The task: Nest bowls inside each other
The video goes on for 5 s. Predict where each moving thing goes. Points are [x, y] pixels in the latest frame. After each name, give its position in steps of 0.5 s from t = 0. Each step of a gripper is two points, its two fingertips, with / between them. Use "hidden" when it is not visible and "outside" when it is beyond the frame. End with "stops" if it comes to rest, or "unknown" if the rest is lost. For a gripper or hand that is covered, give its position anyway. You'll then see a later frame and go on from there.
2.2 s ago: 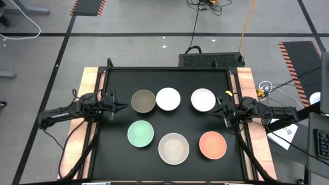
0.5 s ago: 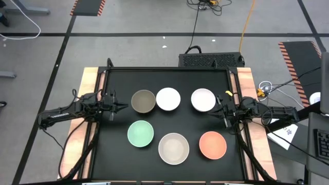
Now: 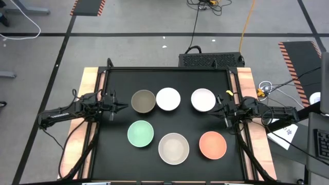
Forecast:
left gripper: [129, 106]/[129, 105] [129, 106]/[129, 105] [126, 101]/[126, 100] [128, 89]/[128, 88] [130, 83]/[130, 82] [129, 83]/[128, 81] [130, 87]/[128, 81] [130, 86]/[122, 75] [130, 87]/[122, 74] [130, 88]/[123, 75] [131, 89]/[124, 76]
right gripper: [208, 113]/[208, 114] [208, 112]/[208, 113] [209, 107]/[209, 108] [207, 97]/[207, 98] [205, 95]/[205, 96] [207, 92]/[206, 94] [207, 92]/[206, 98] [215, 86]/[213, 94] [215, 87]/[211, 93] [214, 92]/[212, 97] [212, 96]/[213, 101]

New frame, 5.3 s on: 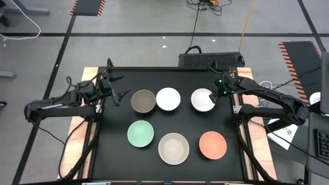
white bowl: [203, 100] [203, 100] [203, 101] [202, 102] [199, 100] [195, 96] [202, 101] [197, 104] [186, 100] [178, 98] [172, 96]
right gripper: [210, 96]/[214, 103] [207, 97]/[212, 104] [206, 98]/[211, 104] [205, 98]/[209, 104] [202, 94]/[207, 99] [199, 85]/[201, 86] [205, 90]/[206, 91] [201, 93]/[202, 94] [188, 89]/[190, 90] [179, 87]/[182, 89] [173, 86]/[178, 91]

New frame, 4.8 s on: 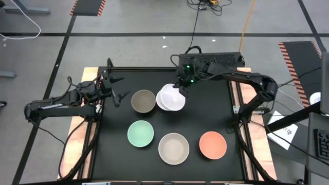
white bowl: [168, 99] [168, 99] [168, 99] [171, 101] [175, 103] stops
left gripper: [131, 91]/[125, 78] [131, 91]/[125, 78] [131, 91]/[125, 78] [131, 91]/[125, 78] [131, 92]/[125, 78] [131, 92]/[126, 79] [131, 92]/[126, 79] [129, 92]/[124, 79] [125, 92]/[120, 78] stops
right gripper: [173, 86]/[177, 89] [172, 85]/[179, 93] [173, 89]/[178, 93] [175, 93]/[181, 96] [176, 96]/[182, 99] [176, 98]/[183, 100] [175, 98]/[182, 100] [179, 95]/[185, 98] [190, 87]/[191, 94] [199, 90]/[199, 97] [208, 99]/[208, 106]

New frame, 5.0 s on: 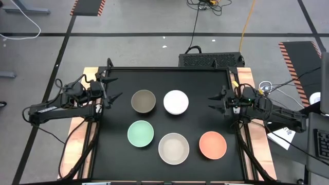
left gripper: [123, 92]/[118, 78] [123, 92]/[118, 78] [126, 91]/[121, 78] [128, 88]/[122, 76] [137, 90]/[130, 80] [133, 100]/[137, 92] [131, 105]/[137, 98] [133, 106]/[138, 99] [134, 107]/[139, 100] stops

